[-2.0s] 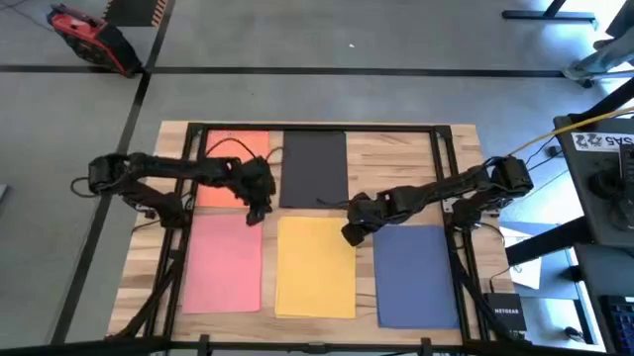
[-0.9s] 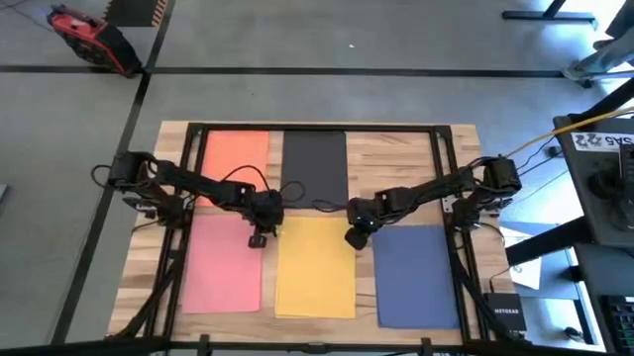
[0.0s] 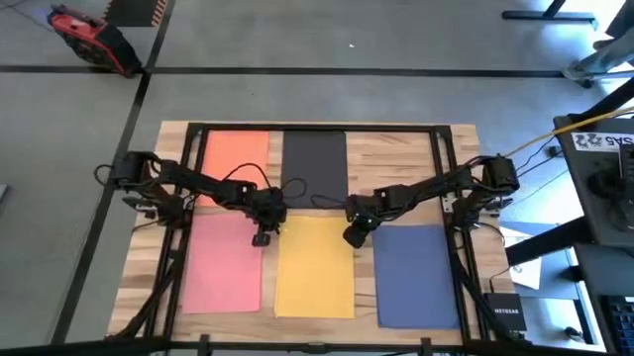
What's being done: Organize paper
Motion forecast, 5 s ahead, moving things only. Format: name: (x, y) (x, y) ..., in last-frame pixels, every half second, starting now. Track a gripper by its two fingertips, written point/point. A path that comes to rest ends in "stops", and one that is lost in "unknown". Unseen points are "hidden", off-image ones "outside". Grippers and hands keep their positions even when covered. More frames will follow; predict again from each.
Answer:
left gripper: (277, 234)/(279, 233) (277, 234)/(279, 233) (280, 214)/(282, 212) (282, 219)/(284, 217) (284, 222)/(286, 220) (284, 225)/(286, 223) (288, 219)/(290, 217) (300, 211)/(301, 210) (288, 211)/(288, 209) (274, 215)/(274, 213) (270, 215)/(270, 213)
right gripper: (354, 230)/(353, 227) (354, 230)/(353, 227) (354, 230)/(353, 227) (354, 230)/(353, 227) (354, 230)/(353, 227) (354, 230)/(353, 227) (354, 230)/(353, 227) (356, 229)/(356, 227) (361, 231)/(360, 229) (368, 229)/(367, 227) (376, 222)/(376, 220)

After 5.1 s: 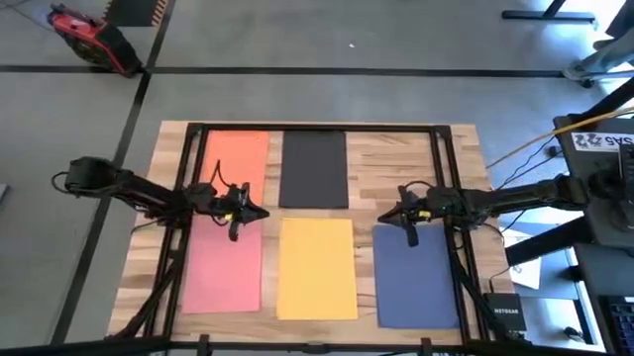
left gripper: (269, 215)/(269, 213) (266, 218)/(266, 216) (260, 221)/(260, 219) (253, 217)/(253, 215) (249, 204)/(249, 203) (249, 199)/(249, 197) stops
right gripper: (377, 221)/(377, 219) (393, 209)/(393, 207) (393, 209)/(393, 207) (394, 209)/(394, 207) (394, 205)/(394, 203) (394, 199)/(394, 197) (394, 196)/(394, 194) (395, 193)/(395, 191) stops

